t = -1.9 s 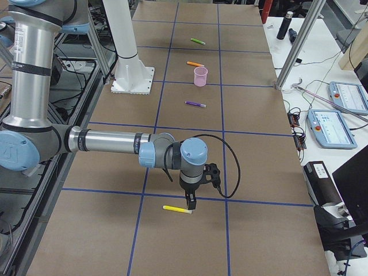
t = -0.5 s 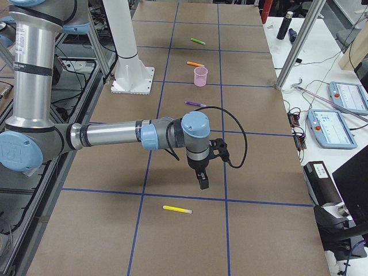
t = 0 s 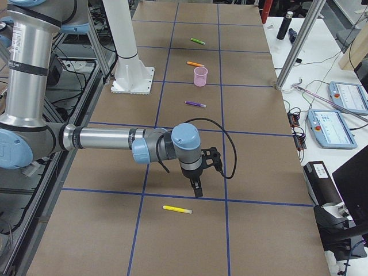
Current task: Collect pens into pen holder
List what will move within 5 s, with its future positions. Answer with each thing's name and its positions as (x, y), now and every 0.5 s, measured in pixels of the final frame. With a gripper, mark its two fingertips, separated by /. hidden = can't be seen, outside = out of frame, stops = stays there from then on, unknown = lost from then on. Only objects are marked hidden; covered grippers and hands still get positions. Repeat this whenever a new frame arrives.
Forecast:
yellow pen: (177, 209) (177, 209) (177, 209) (177, 209) (177, 209) (177, 209) (177, 209) (177, 209) (177, 209) (180, 204) (197, 174)
robot's right gripper: (194, 175)/(199, 194) (196, 192)/(196, 212) (191, 194)/(190, 213) (186, 199)/(184, 216) (186, 200)/(185, 212) (190, 203)/(189, 213) (190, 204)/(189, 213) (189, 206)/(189, 213) (189, 207)/(188, 213) (190, 204)/(190, 208) (207, 171)/(207, 174)

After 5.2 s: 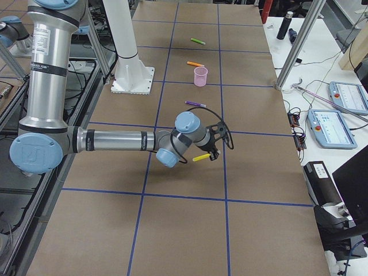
yellow pen: (206, 156) (218, 113) (217, 84) (212, 72) (206, 61) (203, 63) (203, 67) (202, 70) (201, 74) hidden hidden
robot's left gripper: outside outside outside outside outside outside/(215, 0) outside/(216, 0) outside/(215, 5) (215, 15)/(209, 19) (209, 27)/(203, 31) (207, 35)/(201, 39)
robot's right gripper: (216, 151)/(217, 154) (227, 108)/(228, 110) (225, 74)/(227, 76) (214, 55)/(216, 57) (211, 52)/(212, 53) (209, 56)/(210, 58) (207, 55)/(210, 60) (209, 51)/(214, 60) (221, 57)/(226, 68) (230, 70)/(235, 83) (231, 80)/(237, 93)

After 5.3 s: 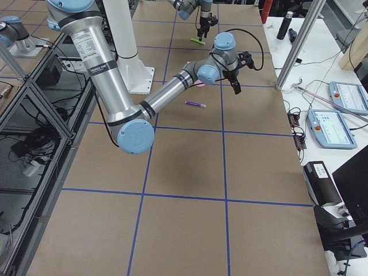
green pen: (198, 41) (198, 41) (198, 41) (198, 41) (198, 41) (200, 39) (202, 36) (204, 40) (206, 47) (208, 54) hidden
robot's left gripper: (205, 38)/(200, 41) (203, 41)/(199, 43) (202, 42)/(199, 44) (203, 43)/(200, 45) (203, 44)/(201, 45) (203, 44)/(202, 44) (206, 39)/(204, 39) (211, 32)/(209, 32) (212, 42)/(210, 42) (211, 53)/(210, 52) (211, 56)/(210, 56)

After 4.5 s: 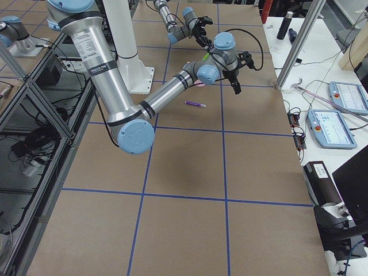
robot's left gripper: (211, 53)/(210, 52) (211, 56)/(210, 56) (211, 59)/(205, 58) (211, 56)/(203, 55) (214, 34)/(207, 35) (219, 8)/(213, 9) outside/(213, 1) outside stops
robot's right gripper: (231, 81)/(237, 93) (231, 81)/(237, 93) (231, 81)/(237, 94) (231, 80)/(237, 93) (228, 80)/(232, 93) (219, 84)/(220, 95) (206, 88)/(204, 98) (202, 97)/(201, 105) (201, 101)/(200, 107) (200, 103)/(200, 108) (200, 105)/(200, 106)

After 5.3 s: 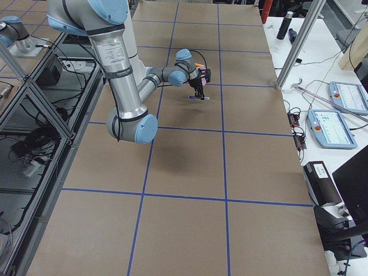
purple pen: (198, 98) (201, 86) (204, 74) (207, 63) (205, 67) (203, 71) (201, 74) (201, 74) hidden hidden hidden
robot's left gripper: outside outside outside/(211, 1) outside/(212, 2) outside/(212, 2) outside/(212, 2) (216, 4)/(210, 7) (213, 18)/(208, 21) (209, 38)/(205, 41) (208, 52)/(205, 57) (206, 60)/(203, 65)
robot's right gripper: (203, 98)/(203, 100) (214, 82)/(213, 84) (214, 66)/(214, 68) (211, 61)/(211, 63) (210, 62)/(210, 64) (209, 60)/(208, 65) (210, 54)/(209, 64) (221, 59)/(221, 69) (230, 71)/(234, 83) (230, 86)/(237, 98) (228, 92)/(236, 105)

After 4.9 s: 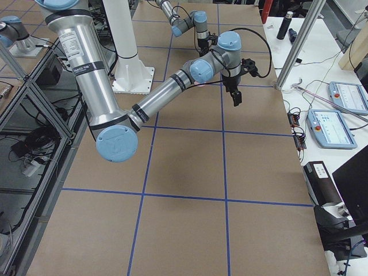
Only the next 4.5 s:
robot's left gripper: (207, 59)/(203, 64) (204, 63)/(202, 67) (203, 64)/(201, 67) (202, 64)/(200, 67) (200, 66)/(199, 68) (201, 66)/(200, 67) (204, 57)/(203, 58) (208, 51)/(207, 51) (209, 54)/(207, 55) (211, 58)/(210, 59)

